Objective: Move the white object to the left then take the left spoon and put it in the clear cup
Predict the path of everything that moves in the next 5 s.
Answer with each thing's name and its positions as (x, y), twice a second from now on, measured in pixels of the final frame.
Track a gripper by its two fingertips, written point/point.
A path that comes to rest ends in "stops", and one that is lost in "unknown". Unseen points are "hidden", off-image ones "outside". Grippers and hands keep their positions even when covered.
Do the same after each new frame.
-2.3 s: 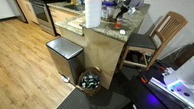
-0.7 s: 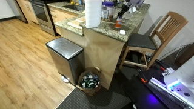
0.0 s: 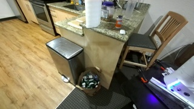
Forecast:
gripper: (115, 0)/(115, 0) outside outside outside outside outside outside outside outside outside outside

